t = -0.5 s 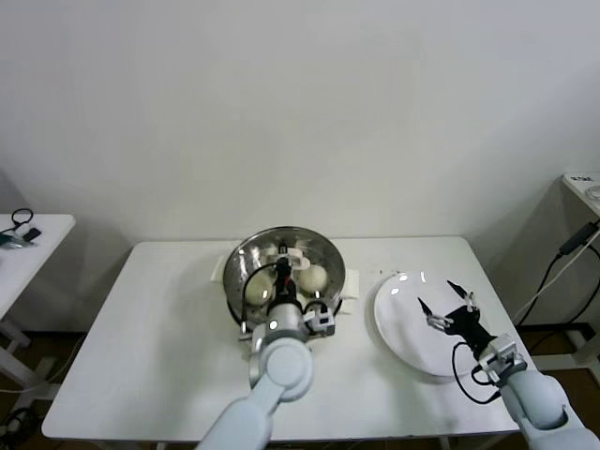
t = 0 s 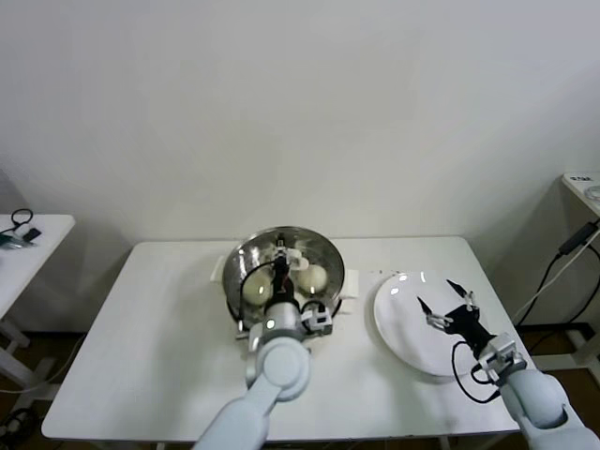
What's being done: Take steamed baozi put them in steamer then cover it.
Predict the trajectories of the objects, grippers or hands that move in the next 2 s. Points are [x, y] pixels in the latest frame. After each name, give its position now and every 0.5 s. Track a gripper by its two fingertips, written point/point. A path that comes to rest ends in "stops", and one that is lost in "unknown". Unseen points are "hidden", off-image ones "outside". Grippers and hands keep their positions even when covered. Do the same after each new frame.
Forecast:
robot's left gripper: [279, 234]/[280, 243] [274, 233]/[279, 258] [259, 232]/[271, 261] [179, 250]/[211, 273] [135, 282]/[180, 290]

